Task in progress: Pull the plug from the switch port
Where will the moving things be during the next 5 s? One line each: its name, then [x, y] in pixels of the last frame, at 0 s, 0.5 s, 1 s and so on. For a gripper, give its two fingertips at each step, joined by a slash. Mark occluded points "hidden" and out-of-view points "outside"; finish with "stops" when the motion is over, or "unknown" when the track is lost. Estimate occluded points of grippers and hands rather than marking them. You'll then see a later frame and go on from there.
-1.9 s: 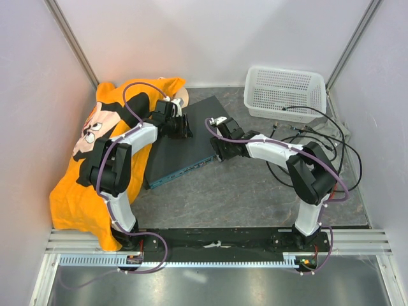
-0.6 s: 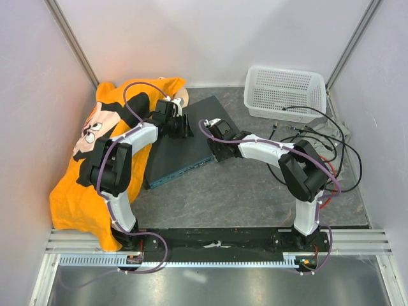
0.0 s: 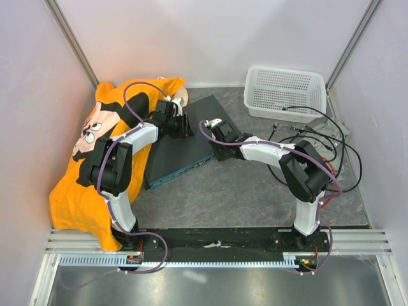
small silver plug: hidden hidden hidden [219, 158] [220, 157] [227, 150] [234, 143] [242, 135] hidden hidden hidden
robot's right gripper: [217, 157]/[219, 156] [218, 157]/[219, 156] [218, 157]/[220, 157] [222, 164]/[223, 163] [222, 164]/[224, 163] [228, 175]/[230, 174] [233, 174]/[234, 173] [251, 147]/[253, 147] [271, 156]/[273, 156] [272, 154]/[273, 154] [267, 149]/[281, 149]

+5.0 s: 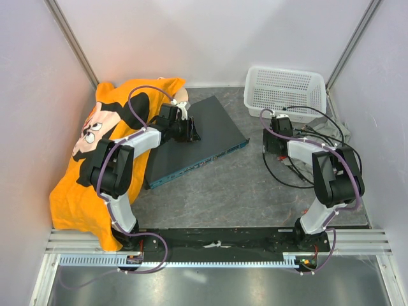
robot's left gripper: [194, 139]/[200, 139] [194, 140]/[201, 139] [191, 145]/[198, 145] [181, 154]/[189, 154] [176, 151]/[184, 151] [176, 151]/[184, 150] [175, 150]/[183, 150] stops
robot's right gripper: [267, 149]/[281, 149] [236, 129]/[250, 125] [213, 162]/[223, 155] [205, 165]/[212, 161] [199, 164]/[206, 160] [199, 163]/[206, 159] [198, 163]/[206, 159] [199, 168]/[205, 164] [199, 165]/[205, 162] stops

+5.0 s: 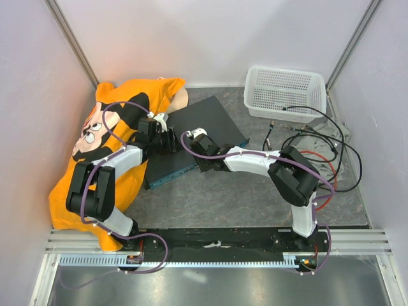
robot's right gripper: [201, 165]/[206, 163] [201, 165]/[203, 164] [204, 168]/[204, 168] [201, 169]/[206, 166] [202, 165]/[206, 162] [200, 165]/[206, 161] [201, 165]/[206, 162] [200, 165]/[206, 161] [200, 161]/[206, 158] [193, 151]/[207, 144] [197, 146]/[207, 141]

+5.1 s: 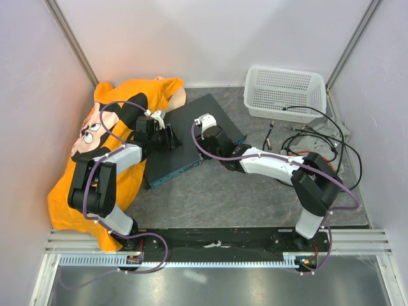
robot's right gripper: [199, 149]/[208, 145] [197, 157]/[204, 153] [199, 163]/[206, 159] [199, 162]/[205, 159] [200, 162]/[205, 160] [200, 163]/[204, 161] [200, 163]/[204, 161] [206, 173]/[206, 173] [198, 160]/[201, 159] stops

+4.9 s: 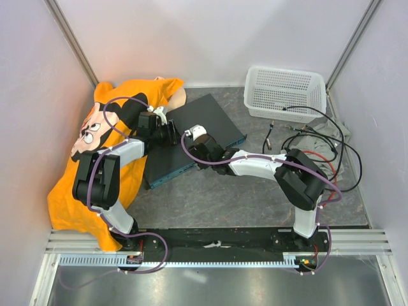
robot's right gripper: [197, 160]/[204, 156] [200, 162]/[206, 158] [199, 163]/[206, 159] [200, 163]/[205, 160] [201, 164]/[205, 162] [206, 170]/[210, 167] [194, 157]/[201, 152] [198, 162]/[205, 157] [199, 163]/[206, 158] [194, 167]/[203, 160] [193, 167]/[202, 161]

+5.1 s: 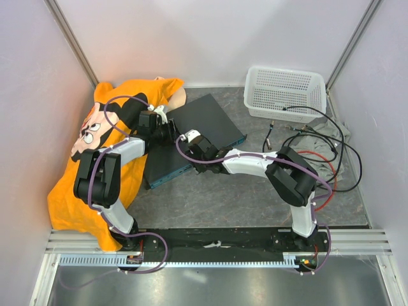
robot's left gripper: [176, 140]/[184, 139] [176, 140]/[184, 139] [176, 140]/[184, 139] [177, 140]/[184, 139] [180, 139]/[187, 138] [186, 139]/[193, 138] [187, 139]/[194, 138] [187, 139]/[194, 138] [189, 139]/[196, 138] [186, 142]/[193, 141] [177, 157]/[185, 157]
robot's right gripper: [195, 166]/[202, 162] [202, 164]/[202, 164] [215, 156]/[219, 154] [219, 154]/[228, 149] [214, 157]/[222, 152] [212, 157]/[219, 153] [213, 158]/[218, 155] [215, 157]/[215, 157] [219, 164]/[219, 164] [204, 167]/[216, 158] [201, 158]/[207, 155]

